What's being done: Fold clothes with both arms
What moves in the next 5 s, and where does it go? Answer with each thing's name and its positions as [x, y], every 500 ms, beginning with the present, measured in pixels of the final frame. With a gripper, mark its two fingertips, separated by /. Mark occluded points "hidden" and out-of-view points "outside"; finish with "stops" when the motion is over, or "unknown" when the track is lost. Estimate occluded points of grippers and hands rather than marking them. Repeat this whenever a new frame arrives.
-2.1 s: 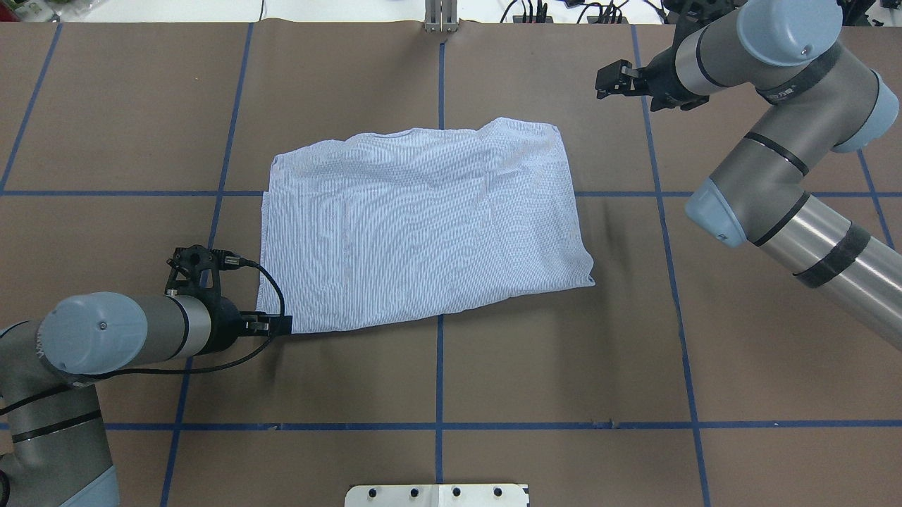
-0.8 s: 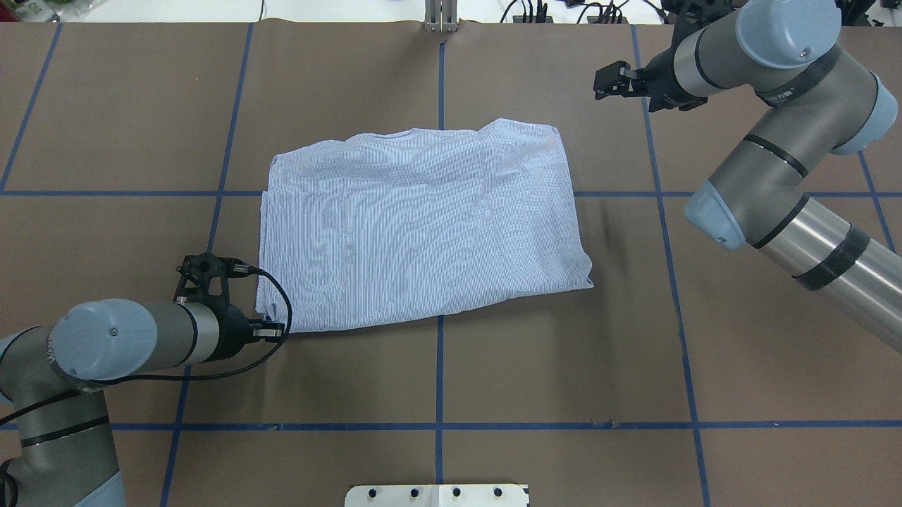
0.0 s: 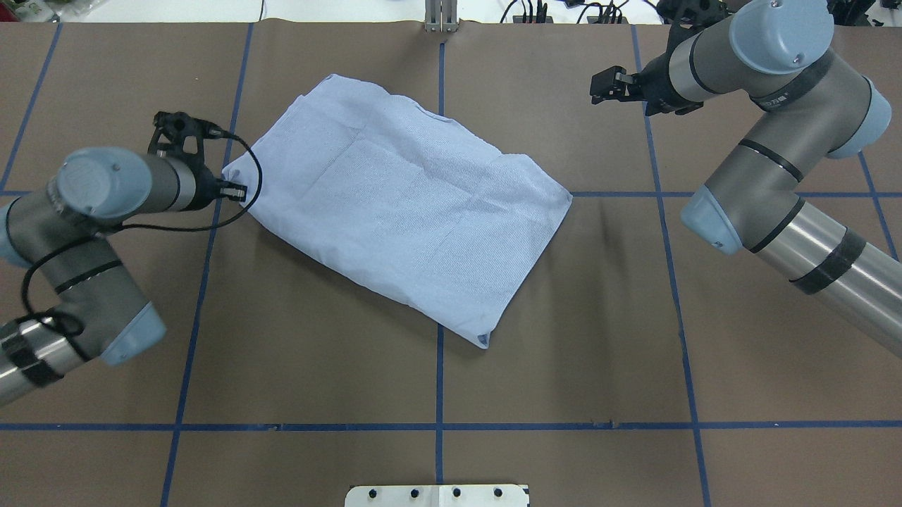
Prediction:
light blue striped shirt: [407, 203] [421, 192] [429, 184] stops
robot's left gripper: [233, 190]/[233, 190] [297, 103]/[298, 103] [330, 78]/[332, 78] [295, 82]/[328, 90] [256, 105]/[304, 114] [284, 180]/[333, 180] [323, 279]/[370, 268] [353, 328]/[396, 312] [366, 329]/[403, 314] [360, 305]/[395, 289] [375, 300]/[406, 287]
robot's right gripper: [595, 99]/[644, 110] [593, 99]/[642, 110] [589, 100]/[638, 111] [564, 115]/[613, 128] [503, 192]/[552, 217] [483, 230]/[527, 260] [480, 221]/[524, 251] stops

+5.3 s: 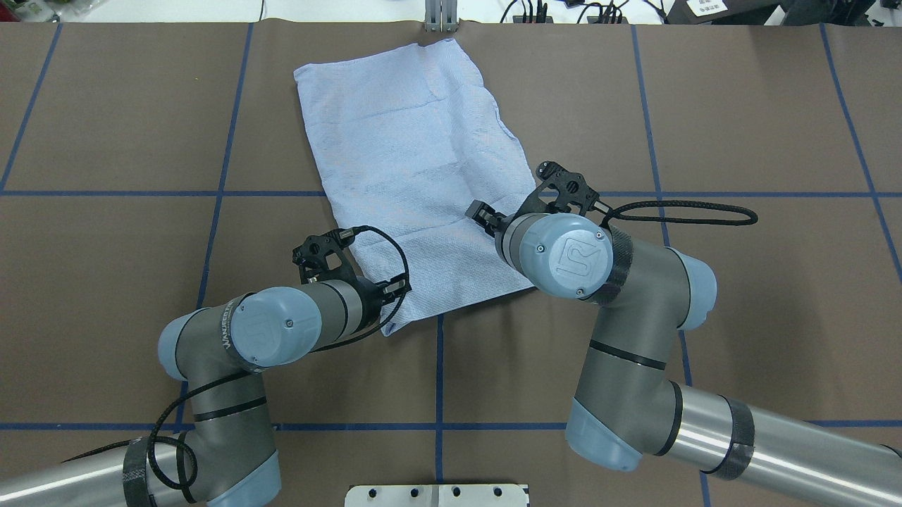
light blue striped shirt: [427, 184] [427, 184] [427, 184] [427, 184] [427, 184] [427, 184] [427, 184] [427, 184] [427, 184] [424, 185] [438, 219]
robot's left gripper: [381, 298]/[407, 287] [395, 292]/[396, 292] stops
robot's right gripper: [483, 220]/[527, 250] [480, 232]/[523, 262] [482, 264]/[516, 293] [492, 265]/[523, 292] [493, 262]/[522, 288] [495, 263]/[524, 289] [492, 262]/[521, 288] [485, 260]/[512, 285] [492, 263]/[505, 276] [495, 263]/[497, 264] [501, 276]/[503, 278]

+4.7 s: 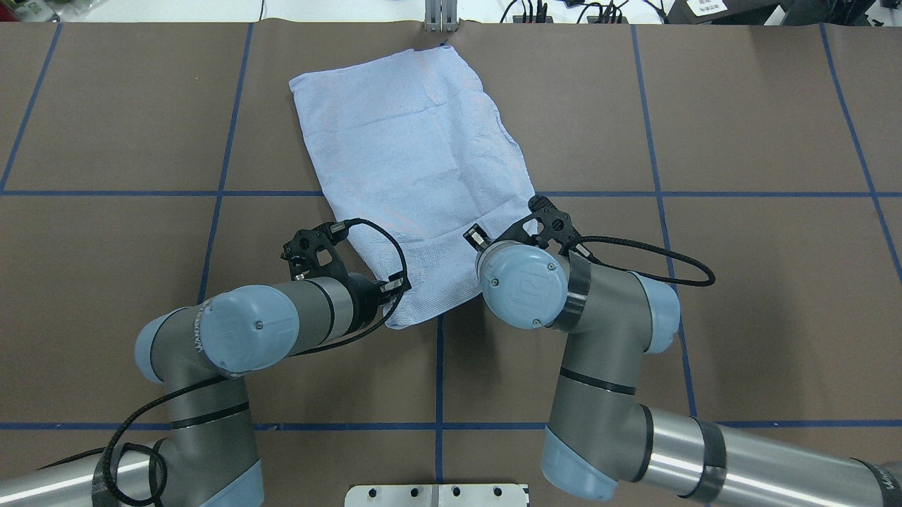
light blue striped shirt: [421, 186] [452, 245] [462, 279] [461, 269] [461, 262] [461, 256] [461, 251] stops
robot's left gripper: [399, 290]/[399, 290] [388, 305]/[388, 304] [375, 323]/[376, 323] [385, 270]/[386, 270] [383, 217]/[384, 216] [376, 203]/[377, 203] [376, 197]/[380, 196] [331, 175]/[374, 174] [240, 164]/[294, 178] [79, 126]/[131, 159] outside
robot's right gripper: [493, 258]/[495, 259] [514, 314]/[516, 316] [543, 338]/[545, 340] [509, 272]/[511, 274] [505, 220]/[506, 222] [496, 210]/[498, 212] [494, 196]/[497, 198] [504, 148]/[548, 167] [616, 132]/[679, 143] [811, 121]/[878, 116] outside

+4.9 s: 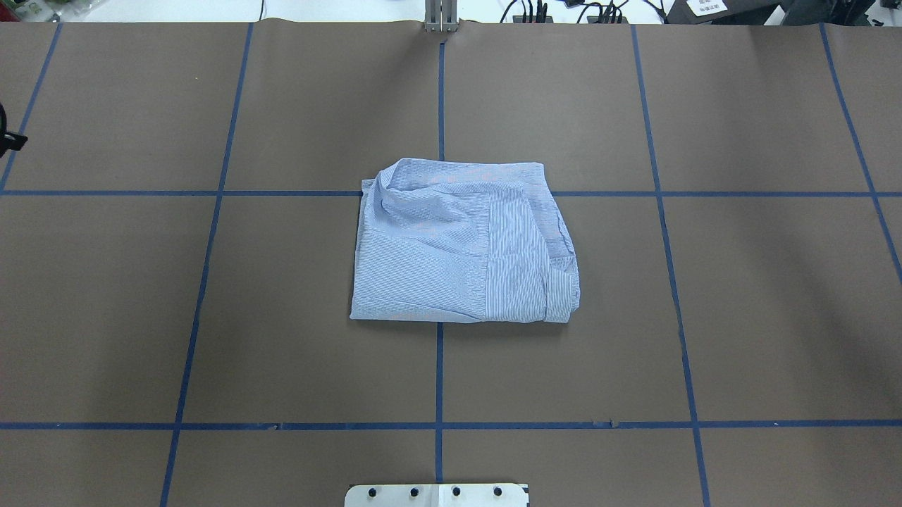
robot's left gripper: outside/[16, 145] outside outside outside outside outside outside outside stops

